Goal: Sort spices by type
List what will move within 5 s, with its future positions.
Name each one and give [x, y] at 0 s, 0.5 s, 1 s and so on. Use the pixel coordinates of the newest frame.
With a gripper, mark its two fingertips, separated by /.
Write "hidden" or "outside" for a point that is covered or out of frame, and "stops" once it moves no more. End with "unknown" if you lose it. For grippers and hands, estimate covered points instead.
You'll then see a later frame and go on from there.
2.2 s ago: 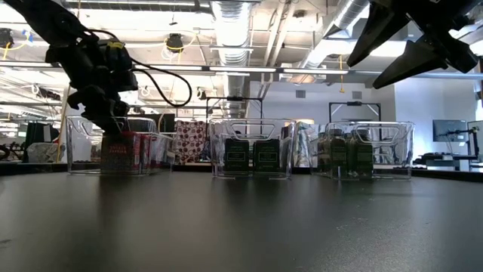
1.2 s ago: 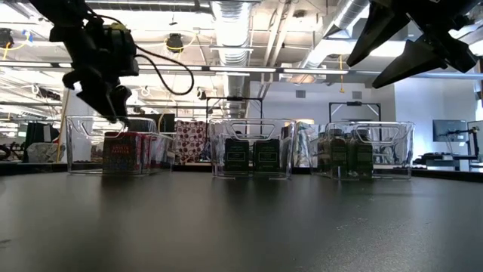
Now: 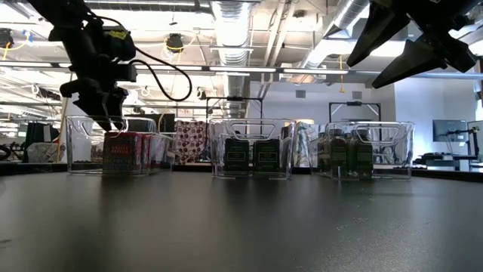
robot's left gripper: [122, 129]/[110, 130] [121, 129]/[110, 131] [127, 116]/[120, 116] [156, 70]/[155, 68] [179, 46]/[169, 32] [199, 44]/[187, 23] [201, 53]/[193, 31] [202, 49]/[193, 25] stops
robot's right gripper: [346, 80]/[370, 100] [345, 80]/[370, 100] [344, 79]/[369, 100] [328, 83]/[354, 103] [259, 74]/[275, 88] [281, 64]/[285, 76] [355, 60]/[345, 78] [368, 65]/[359, 82] [390, 61]/[378, 79] [390, 78]/[377, 96] [389, 79]/[376, 96]

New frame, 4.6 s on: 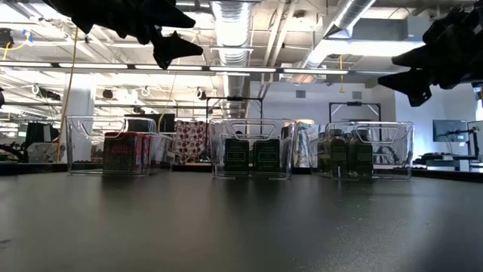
robot's left gripper: [202, 49]/[194, 25] [201, 50]/[193, 26] [202, 49]/[193, 26] [201, 48]/[192, 25] [186, 54]/[172, 29] [146, 58]/[124, 31] [113, 37]/[80, 11] [120, 78]/[94, 61] stops
robot's right gripper: [391, 74]/[377, 93] [387, 81]/[375, 97] [386, 88]/[374, 103] [388, 126]/[375, 134] stops

